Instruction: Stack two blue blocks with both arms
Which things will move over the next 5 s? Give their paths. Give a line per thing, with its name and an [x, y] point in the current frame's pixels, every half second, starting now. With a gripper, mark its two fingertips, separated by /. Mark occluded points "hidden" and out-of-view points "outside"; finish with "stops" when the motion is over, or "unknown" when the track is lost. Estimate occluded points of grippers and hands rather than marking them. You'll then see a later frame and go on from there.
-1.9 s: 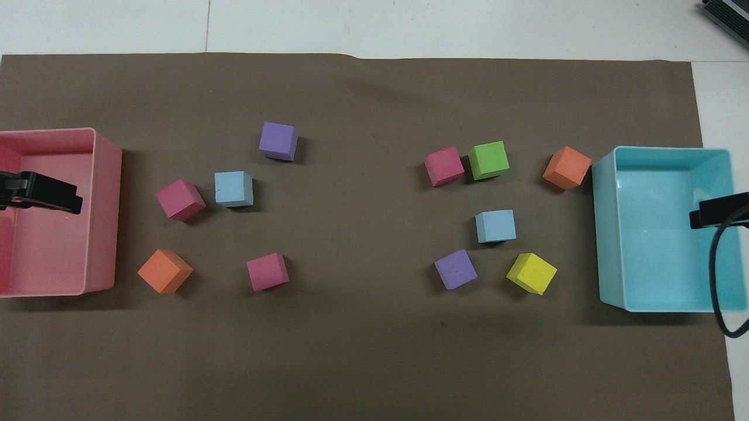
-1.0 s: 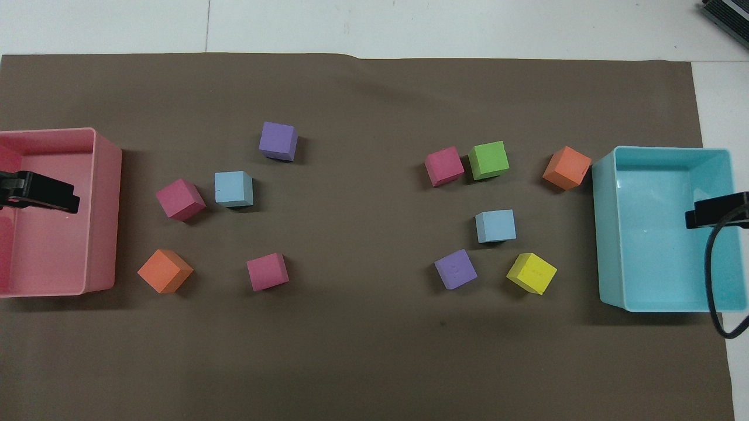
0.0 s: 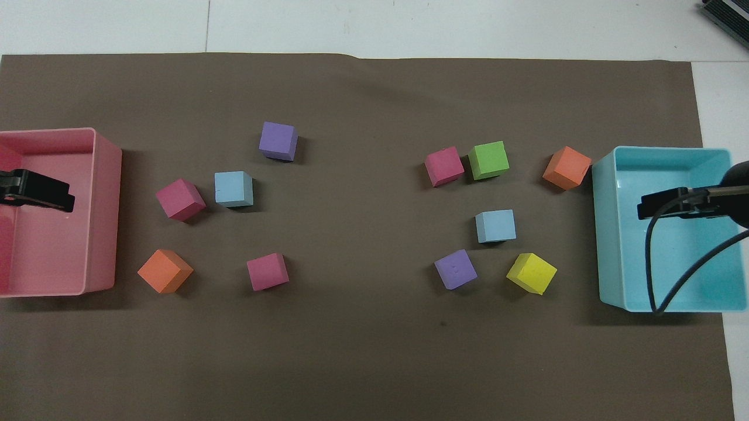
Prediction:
light blue block: [495, 226] [495, 226] [495, 226] [495, 226] [495, 226] [495, 226] [495, 226] [495, 226] [500, 212] [508, 192] hidden
robot's right gripper: [681, 203]/[621, 206] [612, 184]/[560, 190] [567, 189]/[520, 197] [529, 199]/[487, 209] [519, 216]/[479, 223] [516, 226]/[478, 233] [515, 226]/[477, 234] [509, 228]/[481, 233] [512, 218]/[486, 223] [522, 198]/[493, 200] [472, 198]/[442, 197]

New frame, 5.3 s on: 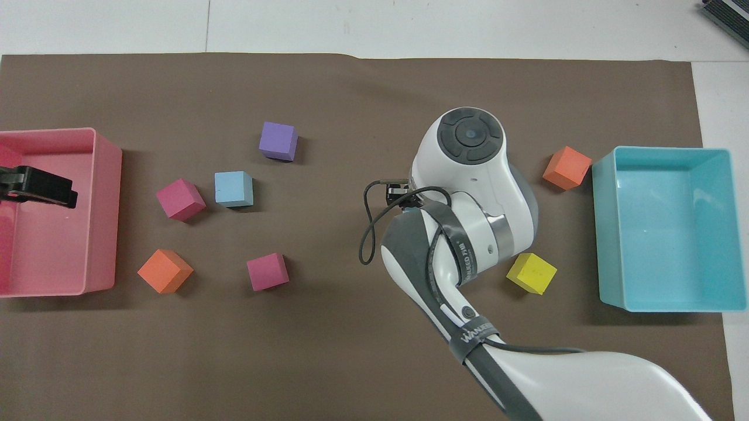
light blue block: [234, 188] [234, 188] [234, 188] [234, 188] [234, 188] [234, 188] [234, 188] [234, 188] [234, 188] [235, 188] [266, 195]
robot's left gripper: [69, 199]/outside [76, 192]/[6, 190] [94, 175]/[29, 172] [131, 158]/[72, 153] [185, 163]/[134, 159] [230, 171]/[184, 172] [240, 178]/[196, 180] [250, 181]/[208, 183] [253, 185]/[213, 187] [246, 184]/[221, 187] [271, 186]/[244, 188]
robot's right gripper: [436, 205]/[406, 203] [401, 212]/[372, 211] [382, 221]/[355, 221] [377, 223]/[350, 224] [374, 227]/[348, 229] [375, 228]/[349, 230] [380, 227]/[348, 229] [398, 211]/[354, 211] [438, 191]/[386, 185] [447, 190]/[398, 175] [431, 199]/[394, 188]

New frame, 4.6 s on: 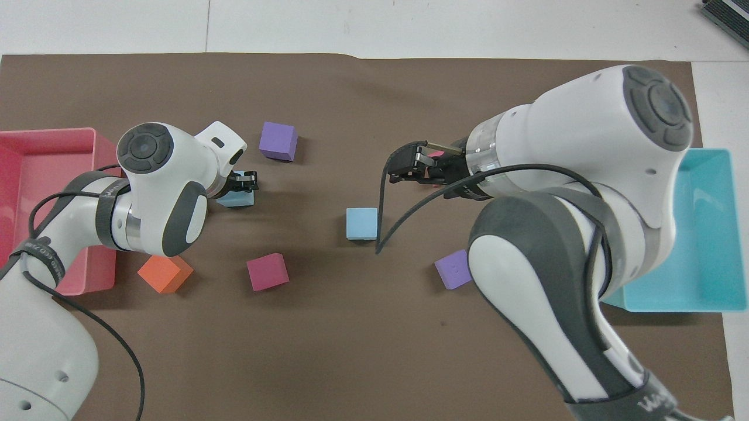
light blue block: [235, 188] [275, 196] [290, 200] [342, 207] hidden hidden hidden hidden hidden hidden hidden
robot's left gripper: [246, 184]/[221, 186] [288, 190]/[261, 192] [340, 201]/[312, 201] [365, 203]/[338, 202] [372, 208]/[345, 207] [376, 220]/[350, 220] [374, 220]/[348, 221] [370, 217]/[344, 218] [369, 216]/[343, 219] [369, 216]/[343, 219] [375, 212]/[331, 218]
robot's right gripper: [451, 188]/[405, 174] [430, 202]/[394, 190] [418, 210]/[404, 204] [404, 213]/[404, 213] stops

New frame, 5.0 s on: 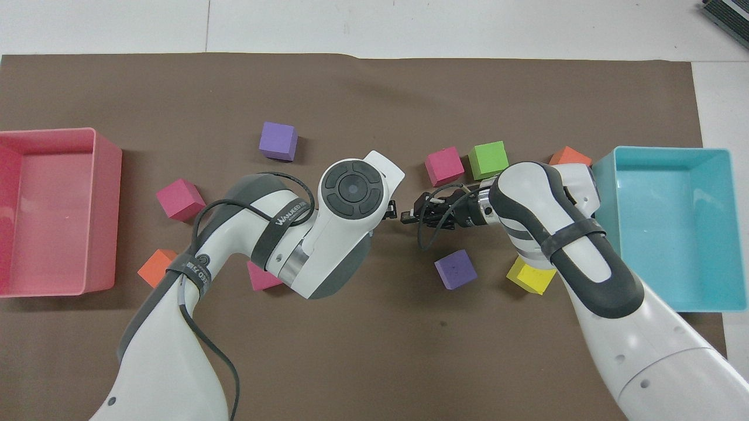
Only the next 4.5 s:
robot's left gripper: [375, 212]/[332, 218] [362, 200]/[316, 206] [307, 199]/[254, 201] [225, 198]/[166, 196] [140, 199]/[75, 192] [105, 209]/[36, 202] [87, 214]/[17, 210] stops
robot's right gripper: [403, 218]/[402, 218] [403, 218]/[402, 218] [405, 211]/[405, 211] [439, 196]/[439, 196] [500, 180]/[492, 179] [594, 170]/[545, 170] [665, 185]/[609, 181] [731, 204]/[672, 196] outside/[718, 209] outside/[744, 220]

